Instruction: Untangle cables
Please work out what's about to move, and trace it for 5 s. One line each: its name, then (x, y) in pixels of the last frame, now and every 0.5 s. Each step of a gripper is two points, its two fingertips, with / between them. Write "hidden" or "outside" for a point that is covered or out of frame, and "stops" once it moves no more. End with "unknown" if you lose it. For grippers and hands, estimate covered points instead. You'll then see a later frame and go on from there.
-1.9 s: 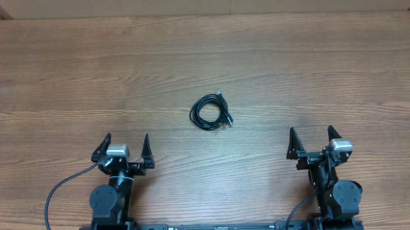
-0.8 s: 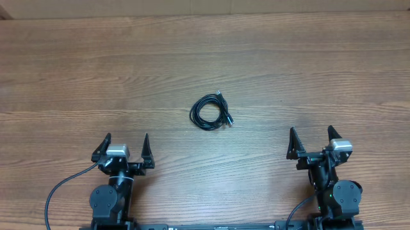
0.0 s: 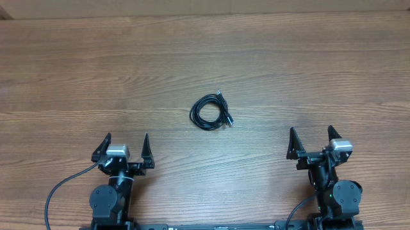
robot's left gripper: (111, 134)/(146, 135) (111, 134)/(146, 135) (111, 134)/(146, 135) (111, 134)/(146, 135) (111, 134)/(146, 135) (111, 134)/(146, 135) (112, 135)/(145, 135) (107, 129)/(143, 128) (112, 129)/(147, 127) (120, 99)/(155, 97) (157, 89)/(189, 93)
robot's right gripper: (294, 128)/(328, 126) (294, 128)/(328, 126) (294, 128)/(328, 126) (294, 128)/(328, 126) (294, 128)/(328, 126) (294, 128)/(328, 126) (294, 128)/(328, 127) (297, 127)/(332, 127) (298, 116)/(334, 115) (292, 114)/(327, 110) (285, 119)/(316, 119)

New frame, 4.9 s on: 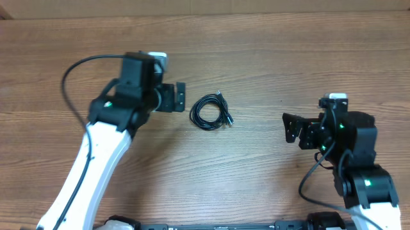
black cable: (211, 112) (211, 112) (212, 112) (213, 114) (217, 114) (226, 111) (234, 108) (207, 95) (232, 91) (254, 100) (266, 94)
black cable with silver plugs: (211, 112) (211, 112) (212, 112) (213, 114) (217, 114) (226, 111) (234, 108) (207, 95) (231, 92) (241, 100) (237, 102)
black cable: (211, 112) (211, 112) (212, 112) (213, 114) (217, 115) (225, 112) (233, 109) (205, 97) (227, 96) (229, 101) (216, 103)
robot's left gripper: (151, 89)/(184, 92) (178, 100)/(199, 106) (191, 103)/(204, 107) (199, 108)/(201, 109) (210, 95)/(210, 95) (230, 90)/(230, 90) (235, 96)/(236, 96) (203, 80)/(204, 80) (235, 71)/(235, 71) (210, 77)/(210, 77) (126, 84)/(127, 84)
robot's right gripper: (285, 116)/(318, 115) (288, 113)/(320, 114) (289, 113)/(321, 115) (289, 113)/(321, 115) (279, 104)/(309, 103) (260, 100)/(280, 96) (261, 98)/(287, 100) (275, 87)/(302, 95) (248, 96)/(268, 92) (300, 105)/(300, 105) (322, 111)/(322, 111)

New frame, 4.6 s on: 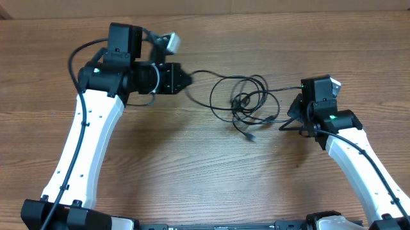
black cable: (258, 102) (268, 92) (278, 82) (274, 73) (299, 89) (330, 101) (358, 101) (362, 89) (364, 109) (361, 116) (360, 116)
black cable with silver plugs: (242, 102) (236, 102) (230, 102) (218, 109) (196, 126) (179, 130) (167, 131) (167, 131) (167, 131) (183, 111) (190, 102)
black cable: (227, 102) (213, 103) (199, 103) (182, 105) (170, 116) (157, 119) (155, 120) (166, 121) (168, 121) (169, 129) (171, 130)
robot's left gripper: (191, 80)/(191, 80) (116, 85)/(116, 85) (129, 89)/(129, 89) (125, 94)/(125, 94) (109, 100)/(109, 100) (70, 106)/(70, 106) (139, 76)/(139, 76) (148, 96)/(149, 96) (154, 90)/(154, 90) (195, 45)/(195, 45) (205, 43)/(206, 43)
robot's right gripper: (305, 107)/(305, 107) (326, 111)/(326, 111) (332, 72)/(332, 72) (318, 45)/(318, 45) (378, 63)/(378, 63) outside (378, 65)/(378, 65) (406, 59)/(406, 59) (396, 68)/outside (287, 83)/(311, 86) (224, 99)/(244, 81)

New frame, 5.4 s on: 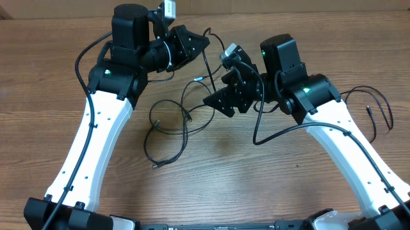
black cable with silver plugs: (191, 101) (193, 102) (200, 107) (228, 96) (229, 97) (229, 98) (248, 85) (306, 84) (362, 89) (379, 103) (352, 99)
black cable: (171, 130) (172, 130) (174, 130) (199, 125) (200, 125) (200, 125) (190, 107) (184, 96) (182, 91) (188, 93) (204, 91)
robot's left gripper: (208, 41)/(208, 41) (211, 43)/(211, 43) (186, 79)/(194, 75) (177, 99)/(190, 95) (214, 98)/(227, 95) (221, 102)/(221, 102) (184, 101)/(184, 101) (143, 80)/(143, 80) (141, 84)/(142, 84) (158, 84)/(158, 84) (200, 77)/(200, 77)
robot's right gripper: (207, 99)/(222, 79) (212, 87)/(212, 86) (241, 86)/(241, 86) (263, 63)/(263, 63) (264, 66)/(264, 66) (264, 67)/(264, 67) (310, 60)/(310, 60) outside outside outside (370, 62)/(396, 78)

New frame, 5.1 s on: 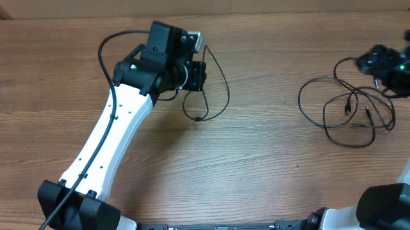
black cable: (208, 91) (213, 80) (220, 76) (226, 72) (274, 75) (332, 80) (371, 92) (360, 104) stops
robot's left gripper: (204, 75)/(204, 75) (221, 50)/(221, 50) (229, 41)/(229, 41) (222, 45)/(222, 45) (185, 54)/(201, 57) (185, 56)/(200, 59) (183, 58)/(197, 60) (180, 57)/(196, 60) (144, 83)/(173, 84) (104, 118)/(135, 110) (94, 139)/(132, 130)
robot's right gripper: (355, 62)/(382, 76) (276, 72)/(302, 68) (239, 68)/(262, 59) (242, 71)/(242, 71) (306, 47)/(306, 47) outside outside (375, 49)/(408, 67) (297, 68)/(330, 71) (295, 88)/(331, 91) (305, 124)/(343, 127)

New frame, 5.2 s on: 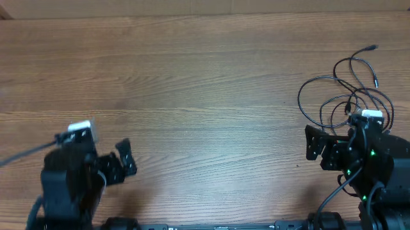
robot's left gripper: (88, 150)/(128, 141) (89, 161)/(129, 152) (89, 162)/(129, 153) (89, 163)/(129, 154) (90, 162)/(130, 154) (90, 162)/(129, 154) (90, 162)/(130, 154) (90, 162)/(130, 154) (90, 163)/(129, 154) (96, 151)/(131, 143) (99, 130)/(134, 127)
robot's right gripper: (308, 128)/(347, 130) (308, 128)/(347, 130) (313, 122)/(353, 123) (325, 122)/(369, 120) (314, 121)/(355, 118) (301, 124)/(336, 122) (295, 128)/(329, 127) stops

